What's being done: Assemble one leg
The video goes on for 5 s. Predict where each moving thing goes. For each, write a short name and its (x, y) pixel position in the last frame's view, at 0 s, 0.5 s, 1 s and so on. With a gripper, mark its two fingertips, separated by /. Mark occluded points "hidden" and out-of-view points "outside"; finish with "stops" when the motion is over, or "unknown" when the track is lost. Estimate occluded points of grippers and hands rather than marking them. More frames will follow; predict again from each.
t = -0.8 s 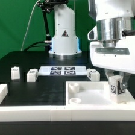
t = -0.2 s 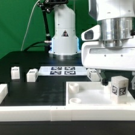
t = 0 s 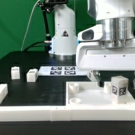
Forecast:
white tagged table leg: (120, 90) (120, 90) (117, 90) (116, 90) (115, 90) (115, 90) (116, 90) (116, 90) (115, 90) (115, 90) (112, 90)
white square tabletop: (96, 95) (96, 95) (95, 95) (93, 95) (93, 95) (93, 95) (93, 95) (93, 95) (93, 95) (92, 95) (90, 95)
robot gripper: (102, 87)/(134, 89) (105, 88)/(134, 88) (107, 89)/(127, 87) (109, 89)/(124, 88) (106, 87)/(122, 89) (109, 85)/(118, 90) (105, 85)/(124, 91) (102, 87)/(128, 89) (101, 88)/(131, 88) (105, 88)/(126, 88) (106, 88)/(121, 88)

